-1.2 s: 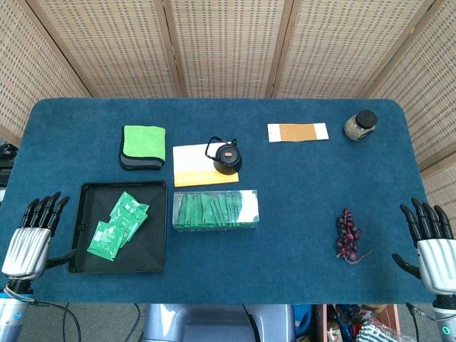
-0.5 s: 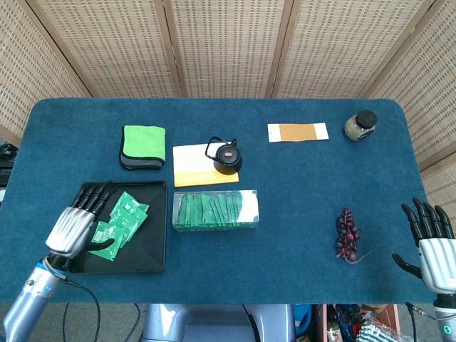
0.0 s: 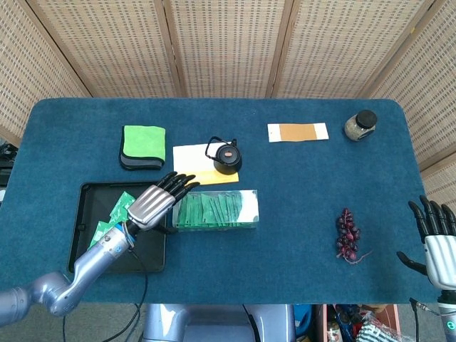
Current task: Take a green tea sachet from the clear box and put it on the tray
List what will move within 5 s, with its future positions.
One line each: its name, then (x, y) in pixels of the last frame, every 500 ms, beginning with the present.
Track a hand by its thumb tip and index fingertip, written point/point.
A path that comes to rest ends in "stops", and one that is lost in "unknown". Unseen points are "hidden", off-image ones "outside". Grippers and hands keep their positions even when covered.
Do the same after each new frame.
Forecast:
clear box lid: (215, 207) (215, 207) (215, 207) (216, 204) (217, 197) (217, 191) (217, 182) (215, 172) stops
left robot hand: (176, 231)/(199, 184) (197, 227)/(219, 181) (204, 227)/(226, 182) (208, 222)/(227, 182) (209, 209)/(224, 177) (205, 198)/(219, 166) (199, 183)/(211, 153) (191, 164)/(201, 135) (200, 183)/(211, 163) (211, 201)/(224, 187) (220, 204)/(231, 193)

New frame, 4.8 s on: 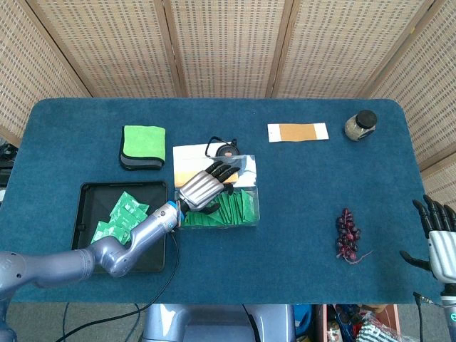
green tea sachet: (228, 209) (228, 209) (228, 209) (229, 209) (230, 210) (230, 210) (229, 208) (229, 204) (223, 199) (202, 195) (149, 196)
left robot hand: (219, 205)/(231, 193) (221, 202)/(232, 192) (221, 204)/(232, 193) (224, 206)/(235, 196) (223, 207)/(234, 198) (222, 207)/(233, 197) (218, 204)/(226, 197) (212, 202)/(218, 196) (203, 199)/(208, 192) (182, 196)/(186, 189) (127, 199)/(130, 192)
right robot hand: (401, 252)/(414, 200) (402, 251)/(415, 199) (403, 251)/(417, 199) (403, 250)/(418, 199) (404, 250)/(419, 199) (404, 250)/(419, 199) (404, 250)/(419, 199) (403, 251)/(418, 199) (401, 252)/(415, 201) (398, 254)/(411, 203) (393, 256)/(405, 204)

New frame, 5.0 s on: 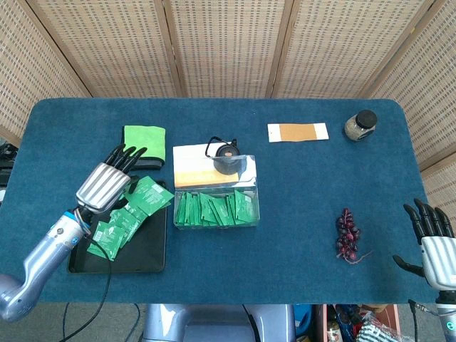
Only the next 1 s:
green tea sachet: (149, 196) (123, 224) (121, 243)
left robot hand: (127, 199)/(130, 192) (100, 229)/(105, 222) (97, 246)/(115, 197)

